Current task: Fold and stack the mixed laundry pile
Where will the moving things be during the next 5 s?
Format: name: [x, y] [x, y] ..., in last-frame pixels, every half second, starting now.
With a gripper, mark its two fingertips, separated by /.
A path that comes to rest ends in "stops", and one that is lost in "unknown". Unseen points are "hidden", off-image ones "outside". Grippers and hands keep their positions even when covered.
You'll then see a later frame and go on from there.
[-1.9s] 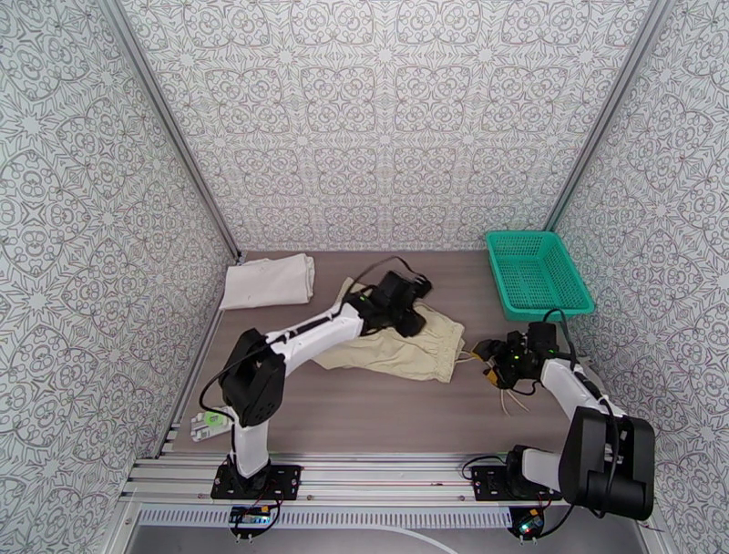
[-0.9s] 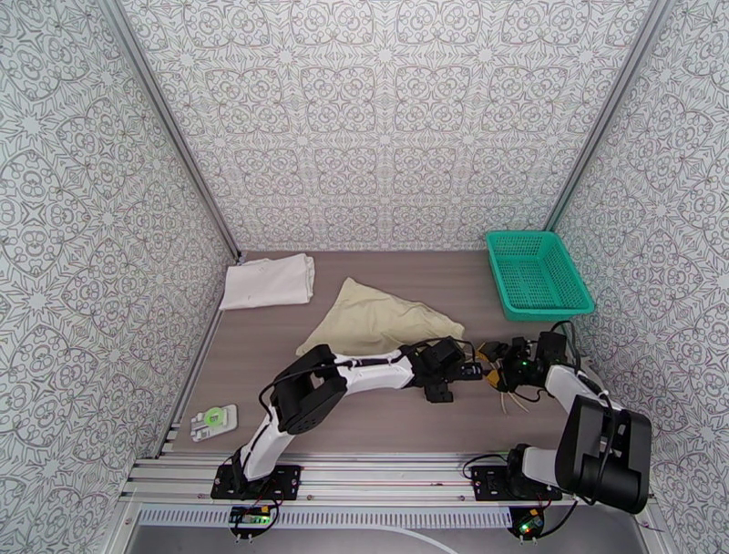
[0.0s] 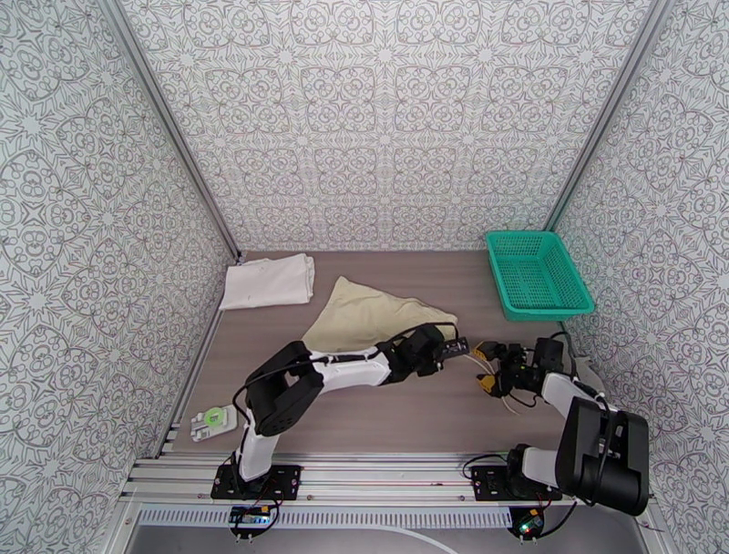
beige drawstring shorts: [375, 327] [374, 327] [374, 327] [372, 327] [382, 339] [388, 344] [392, 346] stops
left gripper: [434, 367]/[434, 362] [433, 366]/[433, 361] [433, 366]/[433, 361] [435, 366]/[428, 352] [383, 326]/[382, 320] [397, 328]/[395, 324] [404, 328]/[402, 323] [406, 325]/[404, 319] [408, 322]/[406, 314] [411, 338]/[409, 330] [413, 357]/[411, 349]
right gripper: [481, 384]/[473, 352] [453, 367]/[454, 335] [442, 358]/[437, 327] [443, 353]/[442, 333] [449, 336]/[448, 331] [453, 334]/[452, 328] [453, 330]/[452, 324] [450, 324]/[449, 319] [448, 319]/[446, 314] stops

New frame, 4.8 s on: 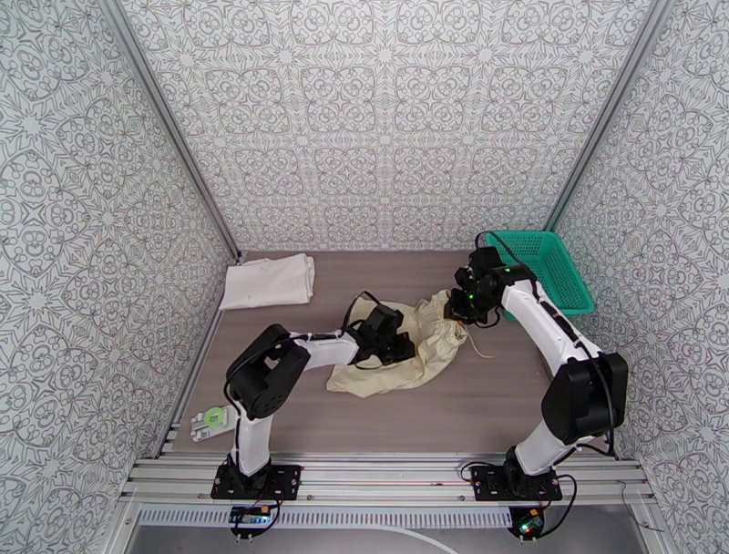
beige drawstring shorts: [395, 345] [395, 346] [395, 347] [395, 347] [391, 349] [387, 351] [383, 353] [377, 355] [371, 357] [365, 359] [365, 360]
left gripper: [413, 356]/[411, 348] [413, 359]/[411, 351] [415, 365]/[412, 357] [417, 381]/[416, 372] [400, 379]/[399, 370] [384, 377]/[382, 368] [367, 376]/[365, 367] [354, 374]/[352, 367] [340, 373]/[338, 366] [330, 371]/[327, 365] [329, 368]/[326, 362]
right gripper: [445, 317]/[444, 312] [444, 317]/[443, 312] [443, 317]/[442, 312] [442, 316]/[441, 311] [428, 313]/[427, 308] [413, 310]/[412, 305] [398, 310]/[397, 305] [379, 319]/[378, 314] [360, 328]/[358, 323] [342, 337]/[340, 332] [333, 343]/[330, 338]

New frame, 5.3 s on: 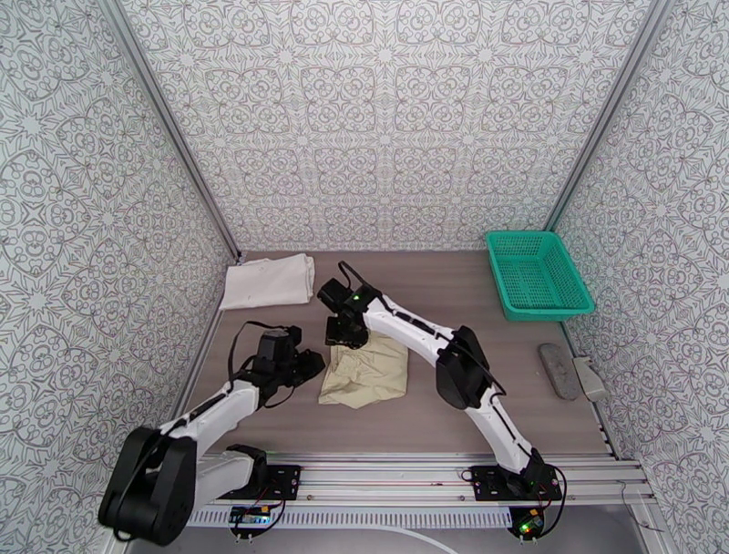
left gripper: [325, 366]/[322, 360] [320, 368]/[318, 362] [322, 362]/[320, 356] [346, 352]/[346, 346] [357, 364]/[357, 358] [320, 369]/[320, 360] [306, 383]/[312, 365] [301, 387]/[311, 364] [304, 389]/[316, 361] [309, 391]/[323, 359] [319, 383]/[335, 351]
right gripper: [333, 347]/[329, 341] [350, 352]/[346, 347] [339, 364]/[336, 358] [379, 348]/[376, 341] [394, 363]/[391, 355] [370, 393]/[367, 379] [345, 412]/[346, 388] [341, 407]/[342, 392] [346, 401]/[347, 391] [353, 395]/[353, 389] [355, 394]/[355, 388]

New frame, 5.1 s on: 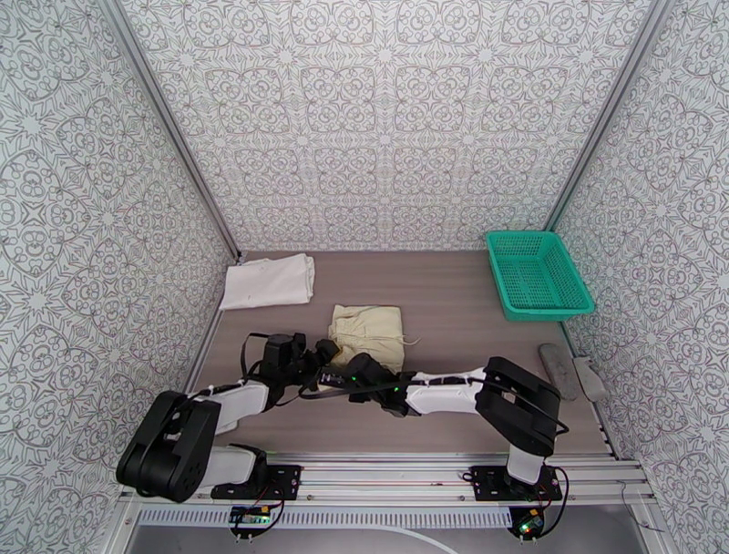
beige drawstring shorts: [364, 349] [365, 347] [366, 347] [368, 346] [367, 340] [348, 320] [330, 299] [297, 285] [254, 277] [254, 288] [251, 288]
left gripper: [321, 381]/[337, 349] [321, 373]/[336, 341] [322, 368]/[338, 336] [328, 362]/[343, 337] [336, 340]/[344, 329] [328, 315]/[333, 307] [321, 290]/[321, 284] [292, 273]/[291, 267] [245, 264]/[244, 259] [240, 283]/[238, 275] [241, 275]/[236, 266]
right gripper: [355, 393]/[355, 388] [357, 391]/[357, 386] [358, 390]/[358, 384] [358, 390]/[358, 384] [362, 385]/[365, 379] [379, 368]/[396, 357] [396, 350]/[427, 336] [402, 345]/[438, 328] [399, 348]/[433, 331] [394, 343]/[429, 325] [392, 345]/[427, 327]

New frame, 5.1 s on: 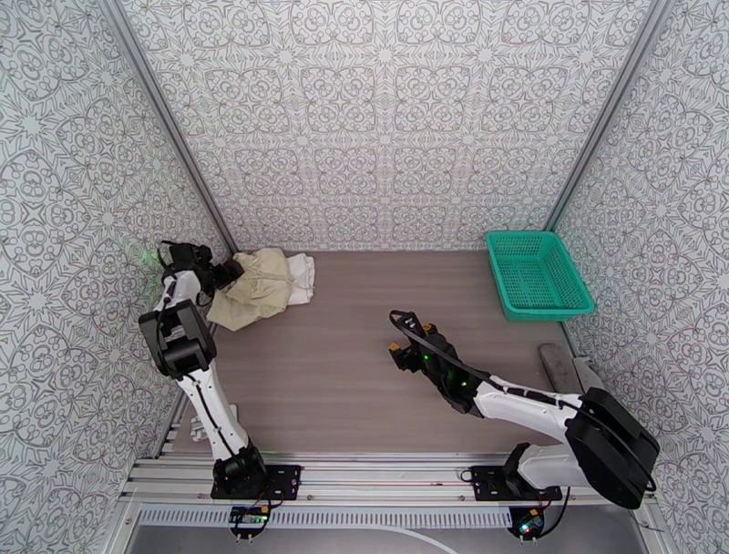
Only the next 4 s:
left gripper: [243, 274]/[237, 264] [222, 251]/[219, 244] [252, 274]/[249, 268] [247, 287]/[243, 280] [245, 298]/[242, 290] [245, 307]/[245, 298] [245, 317]/[248, 307] [264, 312]/[265, 303] [284, 307]/[282, 300]
right gripper: [392, 345]/[427, 327] [391, 348]/[426, 327] [393, 345]/[428, 326] [395, 348]/[430, 328] [397, 348]/[433, 328] [399, 346]/[436, 327] [402, 344]/[440, 326] [443, 334]/[483, 327] [483, 324]/[526, 328]

